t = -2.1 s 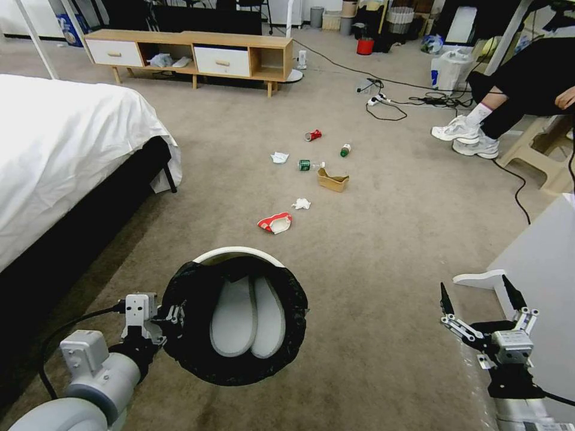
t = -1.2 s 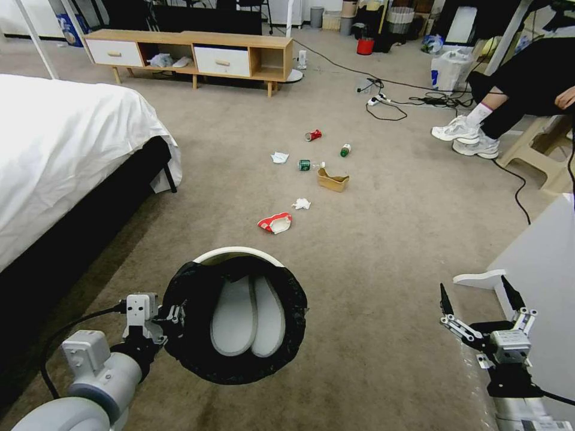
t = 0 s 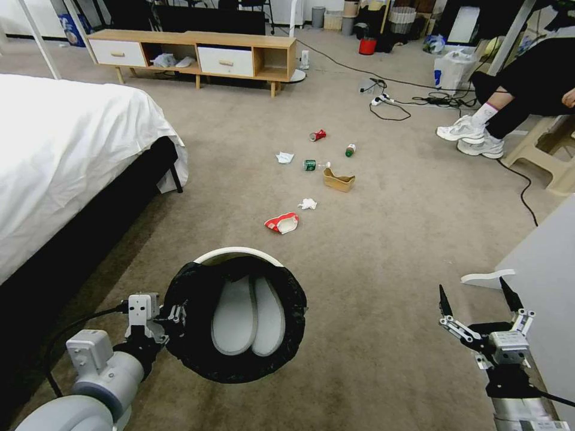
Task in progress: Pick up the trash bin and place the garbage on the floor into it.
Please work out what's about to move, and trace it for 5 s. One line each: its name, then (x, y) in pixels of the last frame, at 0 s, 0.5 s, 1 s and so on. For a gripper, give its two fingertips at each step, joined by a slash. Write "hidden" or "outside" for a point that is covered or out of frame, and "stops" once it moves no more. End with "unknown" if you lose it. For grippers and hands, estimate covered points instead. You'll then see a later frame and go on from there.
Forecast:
crushed red paper cup: (282, 223) (304, 223) (307, 223) (306, 223) (308, 236) (310, 258) (313, 279) (315, 294) (316, 304) (317, 316) (319, 335)

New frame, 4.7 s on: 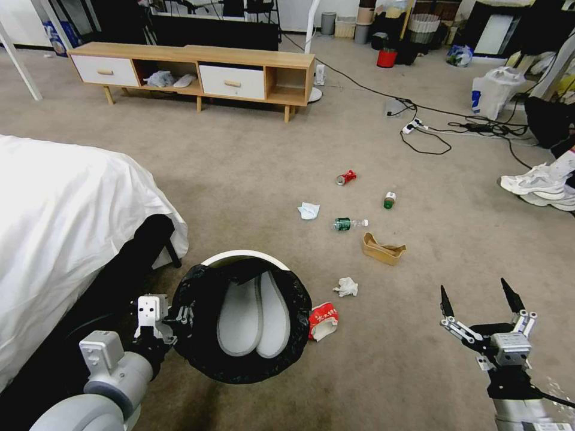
trash bin with black liner: (242, 317) (242, 317) (242, 318) (242, 325) (238, 329) (231, 322) (228, 319) (228, 319) (232, 319) stops
crushed red paper cup: (318, 322) (320, 344) (322, 365) (324, 383) (324, 390) stops
robot's left gripper: (195, 294)/(196, 294) (195, 294)/(196, 294) (196, 295)/(197, 295) (199, 297)/(200, 297) (193, 308)/(193, 308) (188, 294)/(188, 294) (186, 296)/(187, 296) (186, 300)/(187, 300) (191, 301)/(192, 301) (195, 301)/(196, 301) (196, 298)/(196, 298)
robot's right gripper: (503, 284)/(443, 290) (501, 285)/(442, 291) (499, 285)/(440, 292) (494, 289)/(437, 295) (463, 307)/(416, 316) (424, 326)/(386, 340) (410, 315)/(378, 336) (415, 306)/(391, 333) (415, 326)/(400, 358) (415, 329)/(398, 356) (427, 296)/(412, 325)

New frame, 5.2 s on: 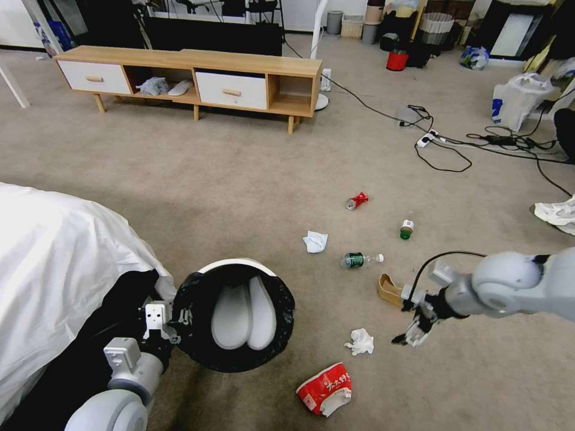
trash bin with black liner: (234, 315) (231, 312) (229, 311) (226, 309) (225, 308) (223, 308) (222, 309) (220, 308) stops
crushed red paper cup: (324, 390) (324, 390) (324, 390) (324, 390) (324, 390) (324, 390) (324, 390) (323, 392) (321, 394) (316, 396) (312, 393)
robot's left gripper: (192, 297)/(193, 297) (189, 295)/(190, 295) (187, 295)/(188, 295) (183, 295)/(184, 295) (182, 295)/(183, 295) (179, 294)/(180, 294) (180, 295)/(181, 295) (180, 295)/(180, 295) (175, 294)/(176, 294) stops
robot's right gripper: (406, 307)/(395, 338) (397, 331)/(390, 364) (387, 341)/(385, 375) (382, 345)/(383, 380) (368, 350)/(369, 385) (360, 352)/(362, 388) (351, 359)/(354, 394) (348, 370)/(351, 406) (346, 380)/(350, 417) (339, 382)/(343, 418) (336, 378)/(340, 414)

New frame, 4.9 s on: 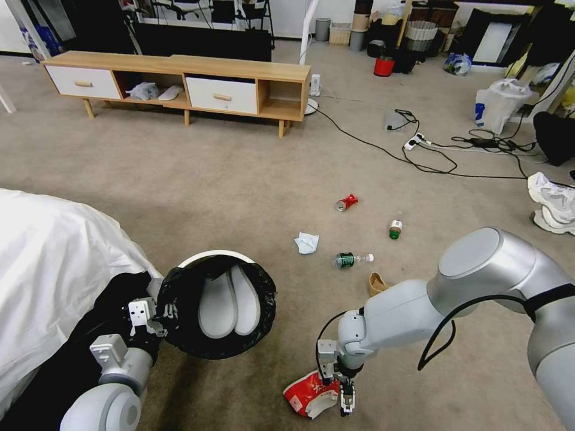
crushed red paper cup: (313, 393) (311, 392) (312, 392) (312, 392) (311, 393) (305, 399) (304, 400) (303, 401) (306, 403) stops
robot's right gripper: (337, 379)/(341, 415) (334, 375)/(338, 411) (335, 374)/(339, 410) (337, 373)/(341, 409) (334, 373)/(338, 409) (326, 378)/(330, 414) (325, 379)/(328, 415) (323, 382)/(326, 410) (323, 386)/(324, 401) (321, 395)/(321, 395) (322, 396)/(322, 396)

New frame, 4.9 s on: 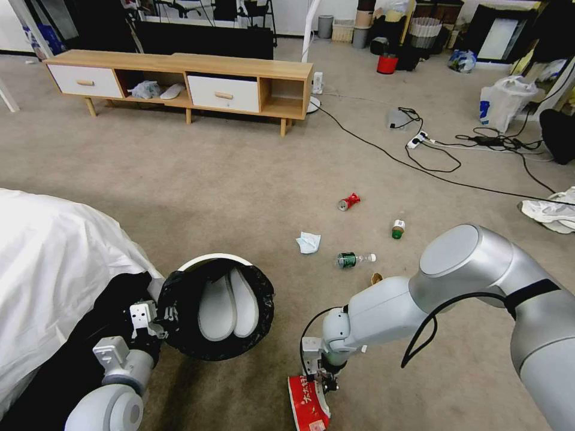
trash bin with black liner: (216, 307) (216, 308) (215, 308) (214, 309) (211, 308) (207, 307) (205, 307) stops
crushed red paper cup: (309, 405) (294, 404) stops
robot's left gripper: (176, 296)/(176, 295) (176, 296)/(176, 296) (176, 296)/(176, 296) (176, 297)/(176, 297) (171, 296)/(171, 296) (168, 297)/(169, 297) (166, 297)/(166, 297) stops
robot's right gripper: (322, 396)/(322, 396) (323, 408)/(323, 408) (328, 383)/(329, 403) (325, 365)/(327, 401) (320, 358)/(327, 394) (312, 364)/(323, 400) (307, 364)/(321, 398) (302, 363)/(317, 396) (300, 366)/(315, 400) (295, 370)/(311, 403) (292, 373)/(308, 407)

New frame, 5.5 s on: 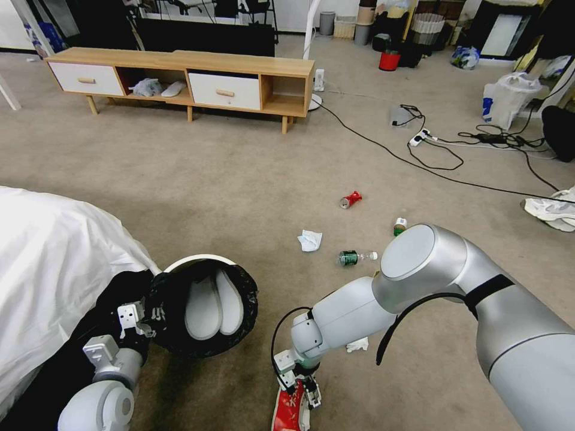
trash bin with black liner: (202, 306) (203, 307) (204, 307) (205, 307) (206, 307) (207, 309) (208, 310) stops
crushed red paper cup: (291, 409) (291, 409) (291, 409) (291, 409) (291, 406) (289, 403) (287, 400) (286, 399) (284, 399) stops
robot's left gripper: (162, 297)/(163, 297) (162, 297)/(163, 297) (165, 298)/(166, 298) (165, 297)/(166, 297) (168, 298)/(168, 298) (168, 300)/(169, 300) (170, 301)/(170, 301) (171, 303)/(171, 303) (173, 304)/(174, 304) stops
robot's right gripper: (296, 375)/(312, 408) (296, 375)/(312, 408) (296, 374)/(312, 408) (294, 375)/(311, 408) (292, 370)/(308, 403) (289, 363)/(304, 395) (286, 358)/(301, 390) (283, 356)/(297, 388) (281, 354)/(295, 386) (279, 353)/(293, 384) (277, 353)/(290, 383)

